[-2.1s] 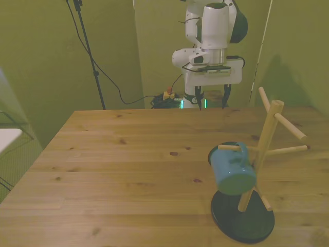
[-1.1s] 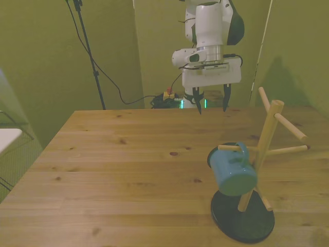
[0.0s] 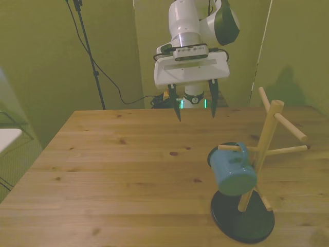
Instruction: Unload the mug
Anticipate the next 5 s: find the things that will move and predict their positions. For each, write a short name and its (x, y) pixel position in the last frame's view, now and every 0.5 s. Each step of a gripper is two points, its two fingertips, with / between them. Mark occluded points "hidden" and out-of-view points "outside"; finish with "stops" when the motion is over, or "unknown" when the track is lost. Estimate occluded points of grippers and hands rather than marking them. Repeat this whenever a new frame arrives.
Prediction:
gripper: (182, 118)/(213, 114) (182, 129)/(214, 126) (180, 129)/(212, 125) (174, 144)/(207, 139) (188, 153)/(220, 147) (195, 164)/(228, 156) (201, 179)/(233, 167) (202, 179)/(232, 167) (208, 177)/(226, 169) (213, 173)/(219, 170) (216, 171)/(216, 171)

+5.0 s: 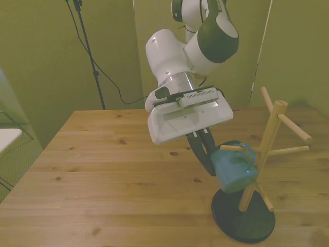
blue enamel mug: (234, 166) (227, 159) (214, 151) (191, 141) (173, 139) (183, 133) (207, 135) (214, 129) (216, 122) (211, 122) (206, 121)
gripper: (216, 171)/(216, 171) (213, 163)/(213, 163) (202, 154)/(202, 154) (178, 145)/(178, 145) (154, 146)/(154, 146) (169, 134)/(169, 134) (196, 138)/(196, 138) (205, 129)/(205, 129) (207, 123)/(207, 123) (201, 124)/(201, 124) (196, 121)/(196, 121)

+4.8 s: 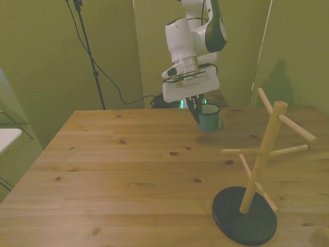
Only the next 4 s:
blue enamel mug: (209, 118) (201, 126) (198, 131) stops
gripper: (199, 121)/(199, 121) (191, 127)/(191, 127) (188, 134)/(188, 134) (187, 134)/(187, 134) (186, 136)/(188, 135) (180, 137)/(193, 134) (176, 136)/(196, 132) (177, 125)/(198, 121) (183, 107)/(202, 102)

